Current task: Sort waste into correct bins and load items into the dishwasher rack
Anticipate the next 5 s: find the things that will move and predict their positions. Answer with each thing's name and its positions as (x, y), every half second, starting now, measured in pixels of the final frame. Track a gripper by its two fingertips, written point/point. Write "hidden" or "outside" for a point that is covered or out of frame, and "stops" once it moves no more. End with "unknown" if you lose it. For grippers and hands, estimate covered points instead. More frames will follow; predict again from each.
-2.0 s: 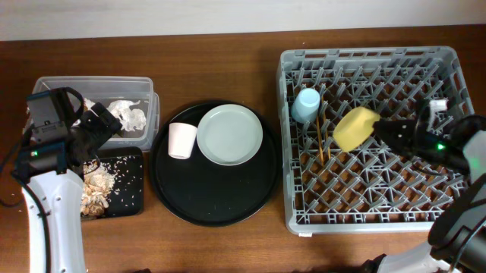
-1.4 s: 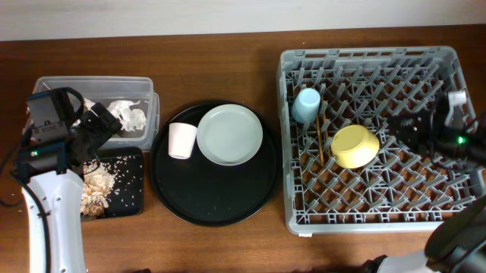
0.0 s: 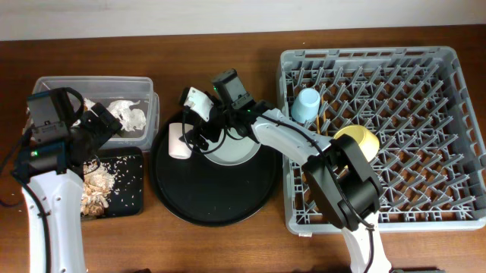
pale pink cup: (181, 140) (181, 140) (179, 146) (178, 151) (178, 154) (178, 157) (179, 159) (211, 149) (274, 130) (296, 134) (294, 132)
robot's right gripper: (180, 140)/(191, 112) (180, 146)/(189, 119) (182, 161)/(188, 143) (183, 165)/(188, 151) (179, 162)/(182, 149) (175, 157)/(177, 151) (178, 158)/(178, 158) (204, 146)/(204, 146) (288, 128)/(288, 128) (305, 133)/(305, 133) (302, 133)/(302, 133)

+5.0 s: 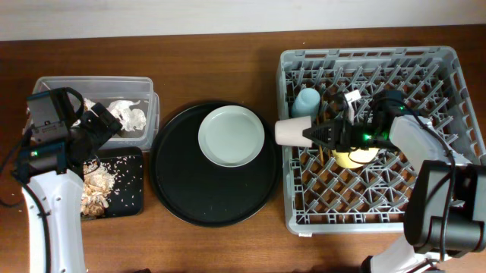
pale pink cup: (294, 132) (304, 124) (305, 129) (306, 133) (307, 138) (308, 142) stops
light grey plate: (231, 136) (231, 136) (231, 136) (231, 136) (231, 136) (231, 136) (231, 136) (231, 136) (221, 149) (212, 162) (210, 165)
robot's right gripper: (302, 133)/(302, 133) (302, 142)/(304, 142) (315, 141)/(322, 141) (291, 129)/(301, 124) (217, 154)/(227, 143) (202, 180)/(212, 169) (205, 174)/(216, 164) (235, 136)/(249, 127) (213, 168)/(222, 160) (201, 175)/(209, 166) (233, 148)/(241, 142)

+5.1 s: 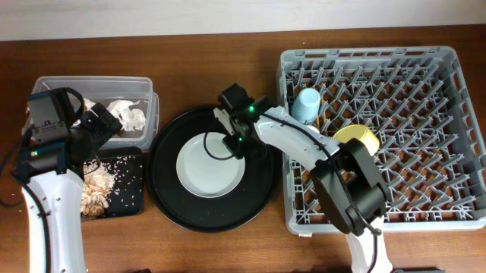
light grey plate: (210, 165) (262, 135) (314, 106) (355, 84) (349, 89) (344, 89) stops
robot's right gripper: (234, 152)/(242, 146) (238, 153)/(239, 153) (320, 64)/(320, 64) (395, 63)/(395, 63) (379, 74)/(388, 72) (338, 64)/(379, 57) (289, 66)/(325, 61) (320, 55)/(364, 49) (392, 176)/(451, 167) (341, 163)/(381, 156) (334, 168)/(372, 161)

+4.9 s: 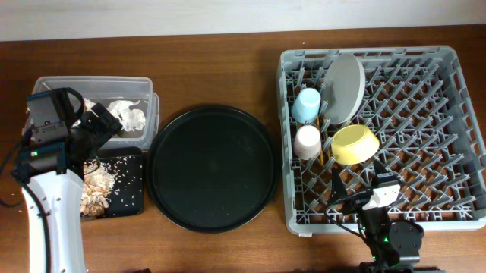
robot's left gripper: (77, 146)/(109, 118) (77, 146)/(109, 118) (78, 139)/(116, 113) (105, 194)/(143, 180) (115, 163)/(151, 162) (124, 176)/(161, 170) (122, 173)/(164, 172) stops

